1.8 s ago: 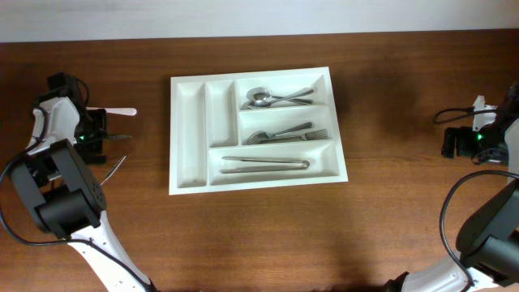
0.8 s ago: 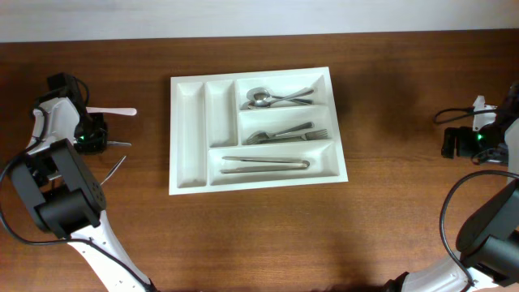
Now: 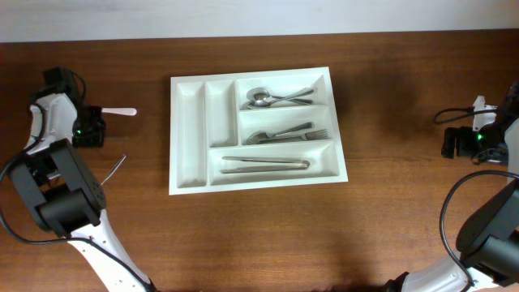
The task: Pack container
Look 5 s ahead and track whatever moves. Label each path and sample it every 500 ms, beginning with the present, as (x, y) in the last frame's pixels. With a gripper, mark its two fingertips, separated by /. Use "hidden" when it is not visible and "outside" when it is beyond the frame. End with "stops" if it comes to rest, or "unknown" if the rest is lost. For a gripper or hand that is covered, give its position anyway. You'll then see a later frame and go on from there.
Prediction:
small metal teaspoon: hidden hidden (164, 100) (175, 108) (185, 117) (192, 122) stops
robot's left gripper: (101, 138)/(101, 138) (104, 95)/(104, 95) (173, 97)/(173, 97) (175, 106)/(175, 106) (197, 111)/(197, 111) (188, 108)/(203, 108) (143, 104)/(176, 89) (126, 120)/(138, 87) (109, 114)/(108, 79) (110, 137)/(111, 106) (108, 136)/(111, 104)

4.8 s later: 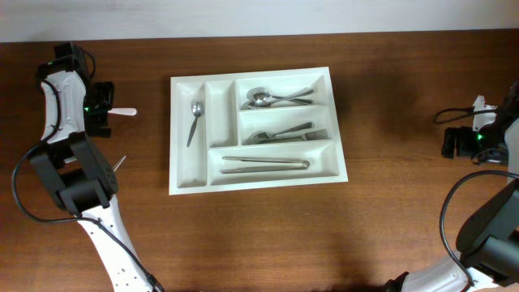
pale pink plastic knife: (105, 110) (105, 110) (105, 110) (105, 110) (105, 110) (103, 116) (99, 125) stops
robot's left gripper: (109, 136)/(111, 104) (108, 114)/(108, 114) (108, 93)/(108, 93) (116, 100)/(116, 100) (119, 106)/(119, 106) (118, 114)/(118, 114) (114, 126)/(114, 126) (105, 110)/(105, 110) (96, 121)/(104, 104) (92, 132)/(107, 101) (99, 138)/(113, 109)

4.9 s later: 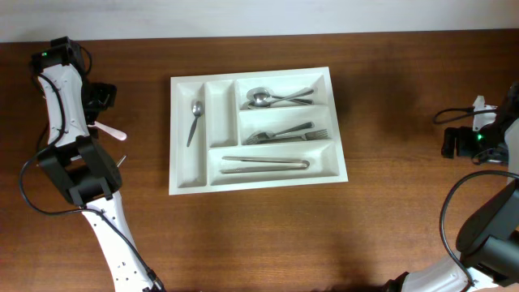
pale pink plastic knife: (99, 125) (99, 125) (99, 125) (99, 125) (99, 125) (99, 125) (100, 124) (101, 123) (102, 122) (106, 94) (155, 75)
robot's left gripper: (98, 137)/(112, 107) (102, 144)/(117, 115) (102, 143)/(114, 118) (101, 143)/(114, 118) (99, 140)/(115, 115) (101, 136)/(117, 111) (105, 130)/(113, 117) (107, 127)/(111, 121) (109, 125)/(110, 122) (106, 107)/(108, 105) (163, 70)/(166, 69)

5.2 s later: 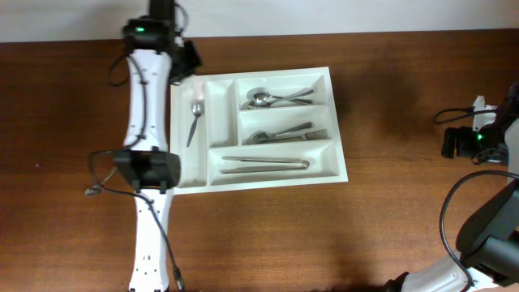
pale pink plastic knife: (186, 71) (209, 85) (228, 100) (222, 110) (223, 117) stops
robot's left gripper: (196, 75)/(199, 74) (211, 90)/(214, 89) (230, 103)/(233, 103) (223, 114)/(226, 113) (209, 113)/(239, 109) (175, 80)/(214, 71) (125, 74)/(167, 57) (62, 191)/(85, 146) (88, 187)/(117, 154) (86, 210)/(110, 181) (69, 215)/(93, 184)

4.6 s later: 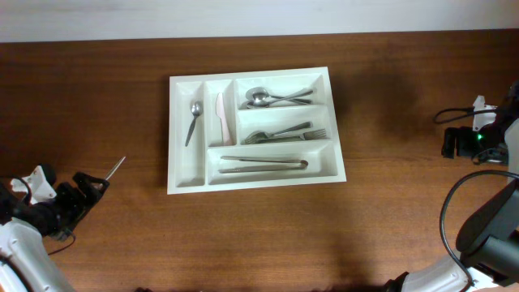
robot's left gripper: (83, 213)/(107, 184) (66, 215)/(89, 184) (88, 200)/(98, 173) (78, 220)/(89, 191) (68, 224)/(80, 196) (72, 207)/(87, 182) (83, 209)/(95, 183) (81, 207)/(93, 181) (89, 197)/(104, 174) (90, 196)/(103, 174) (91, 195)/(101, 178)

